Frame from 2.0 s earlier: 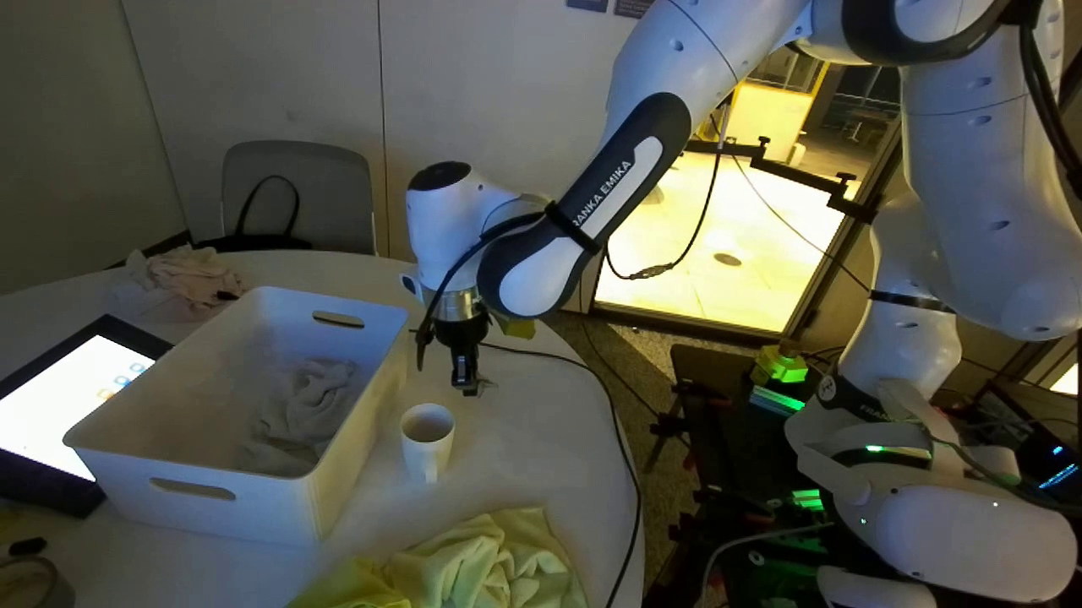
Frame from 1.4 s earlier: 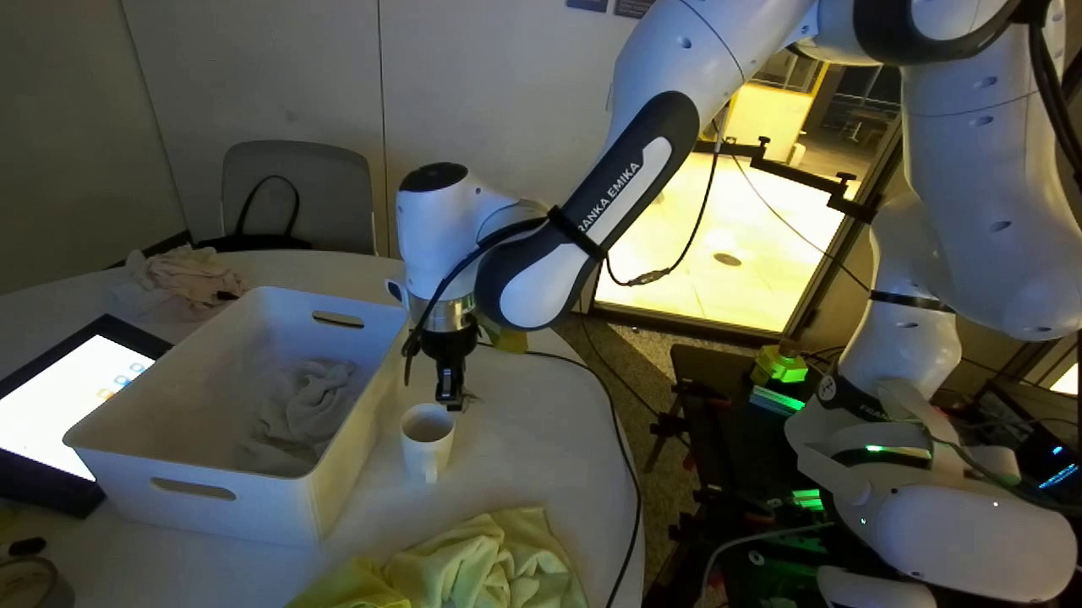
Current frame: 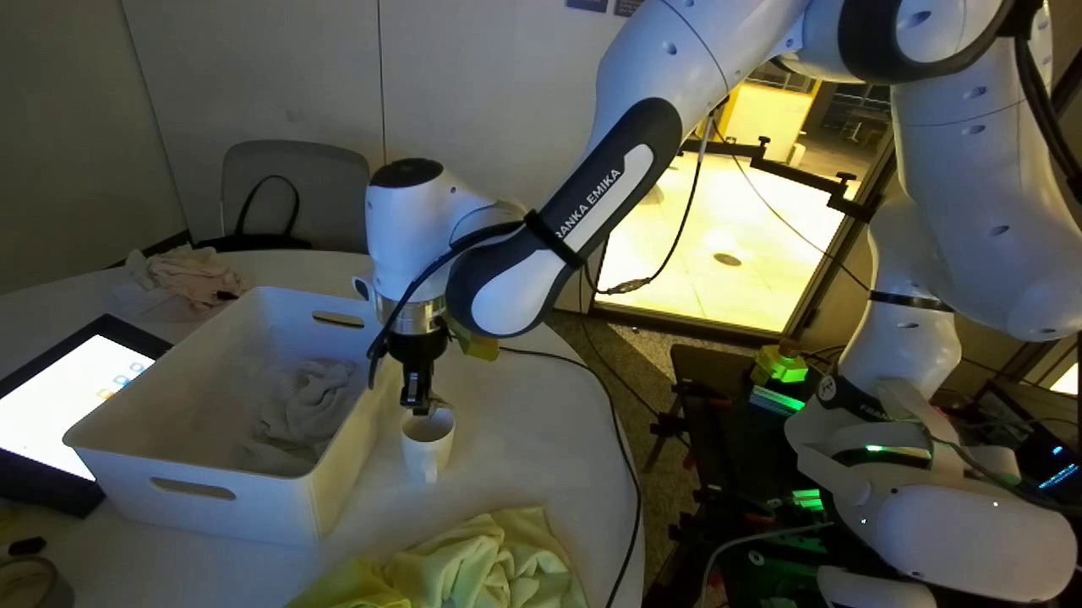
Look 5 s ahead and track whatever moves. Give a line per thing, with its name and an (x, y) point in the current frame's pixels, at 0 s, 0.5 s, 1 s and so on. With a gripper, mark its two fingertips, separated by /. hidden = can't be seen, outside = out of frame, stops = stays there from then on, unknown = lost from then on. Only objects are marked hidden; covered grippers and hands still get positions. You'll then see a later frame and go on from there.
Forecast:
gripper: (422, 406)/(421, 411) (419, 402)/(417, 410) (417, 385)/(410, 415) (432, 371)/(424, 416) (476, 401)/(472, 447) (521, 426)/(522, 472) (545, 465)/(546, 511) (543, 507)/(542, 559) (547, 524)/(545, 576) (547, 532)/(543, 585) (537, 528)/(530, 576)

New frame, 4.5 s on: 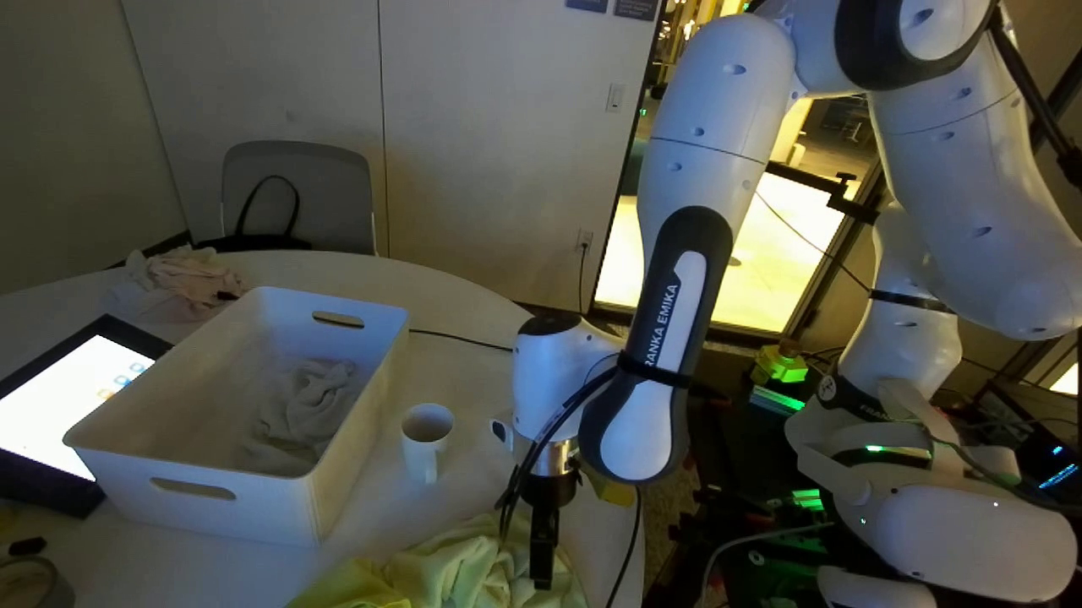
light green cloth: (487, 569) (487, 571) (485, 569) (490, 547) (497, 480) (509, 407) (522, 377) (527, 404) (526, 440) (524, 464) (524, 471)
gripper: (548, 532)/(544, 585) (538, 527)/(530, 577) (525, 536)/(521, 557) (514, 505)/(513, 508) (514, 428)/(512, 432) (518, 345)/(516, 348) (523, 312)/(520, 315) (526, 350)/(525, 354) (526, 393)/(524, 398) (530, 442)/(528, 448) (529, 444)/(520, 473)

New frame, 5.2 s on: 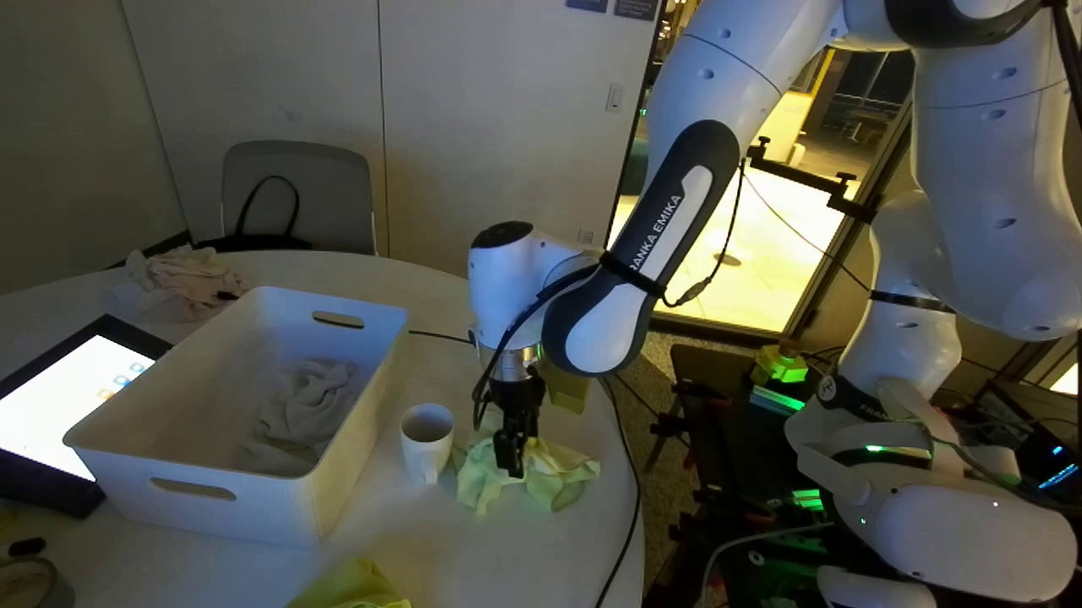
light green cloth: (524, 471) (524, 471) (524, 469) (524, 463) (524, 436) (522, 410) stops
gripper: (530, 436)/(517, 473) (535, 427)/(520, 469) (537, 436)/(528, 461) (532, 436)/(530, 440) (527, 386)/(524, 390) (537, 360)/(533, 363) (543, 361)/(529, 368) (551, 356)/(518, 373) (566, 396)/(531, 415) (573, 399)/(541, 417) (567, 394)/(539, 411)

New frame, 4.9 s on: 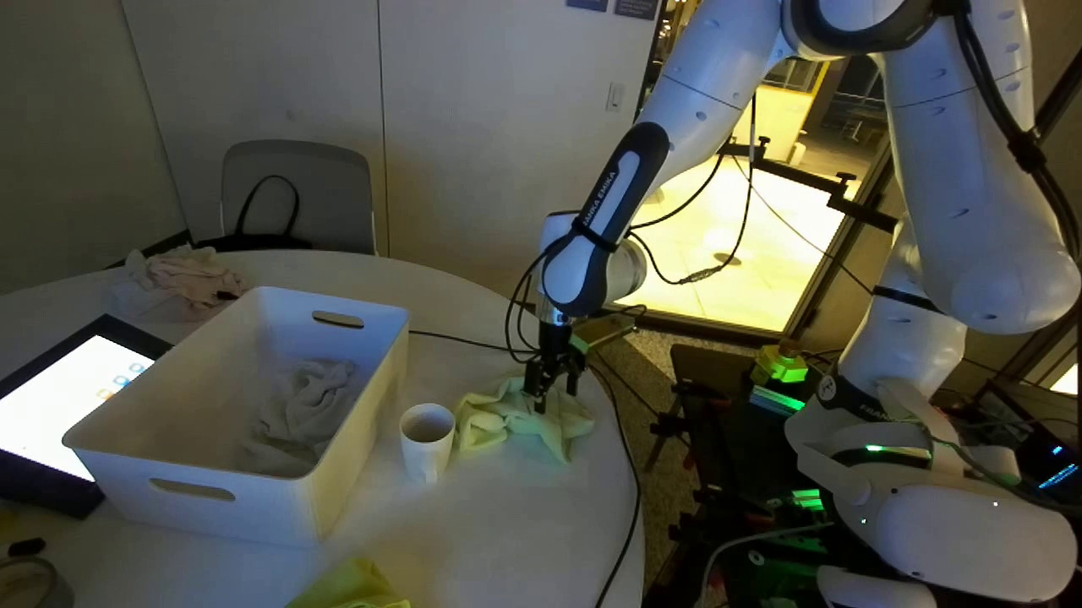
gripper: (571, 394)/(542, 412) (556, 390)/(530, 407) (552, 382)/(526, 397) (554, 378)/(529, 392) (558, 388)/(534, 403) (557, 401)/(534, 417) (553, 400)/(530, 416) (551, 396)/(528, 412) (553, 399)/(532, 414) (548, 409)/(540, 415) (550, 410)/(548, 411)

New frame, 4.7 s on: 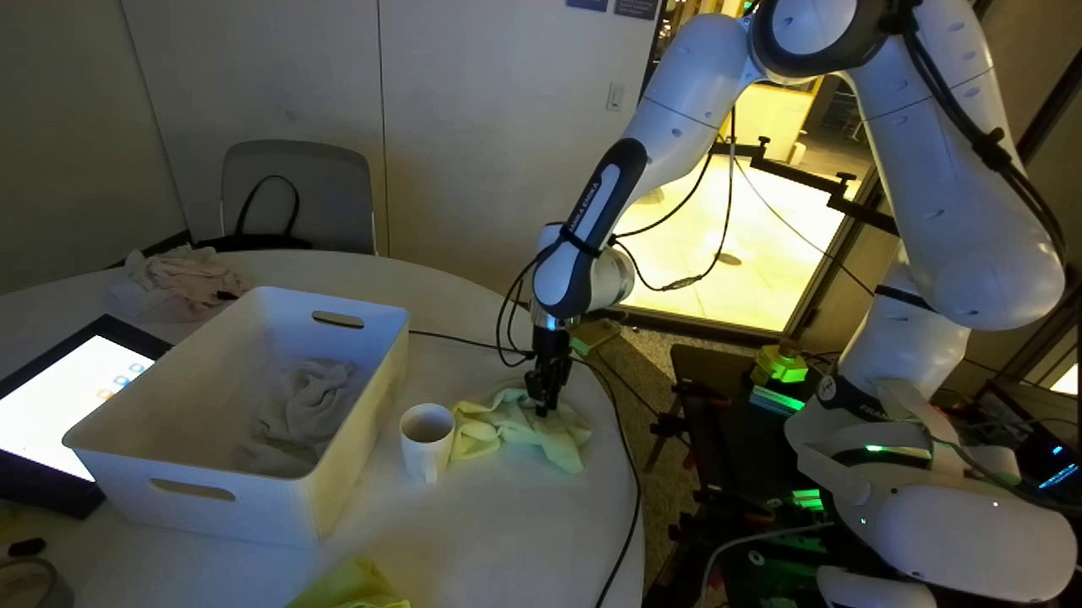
light green cloth: (521, 427) (520, 430) (519, 436) (515, 458) (514, 463) (513, 467) (506, 491) (474, 506) (422, 487) (407, 424) (415, 378)
brown tape roll: hidden hidden hidden hidden hidden hidden (499, 471) (496, 508) (487, 537) (458, 534) (435, 521)
gripper: (551, 408)/(542, 415) (547, 410)/(547, 411) (527, 430)/(526, 430) (506, 454)/(506, 455) (491, 442)/(490, 442) (475, 450)/(475, 451) (463, 479)/(463, 480) (427, 450)/(427, 451) (387, 358)/(387, 359) (377, 271)/(377, 271) (395, 220)/(394, 220)

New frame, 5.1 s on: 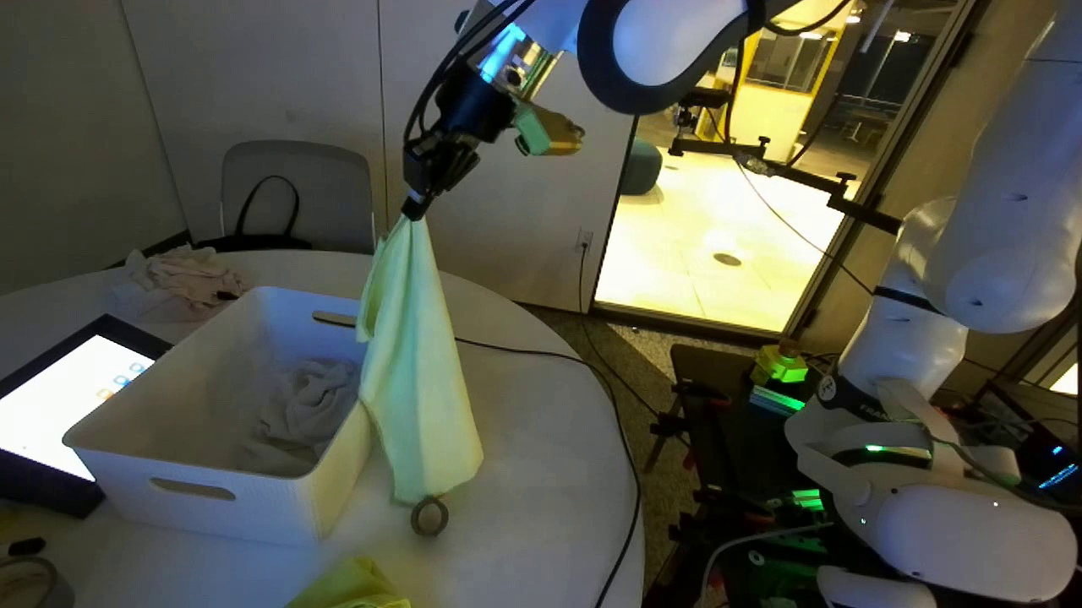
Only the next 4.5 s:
light green cloth: (418, 367) (450, 354) (506, 296) (451, 253) (394, 233) (346, 235) (317, 247) (244, 253) (262, 345) (281, 412)
gripper: (412, 214)/(411, 214) (494, 206)/(494, 207) (534, 144)/(534, 144) (477, 106)/(476, 106) (395, 87)/(394, 88) (343, 84)/(342, 84) (297, 102)/(295, 102) (201, 73)/(199, 73) (250, 169)/(241, 170) (332, 185)/(282, 194)

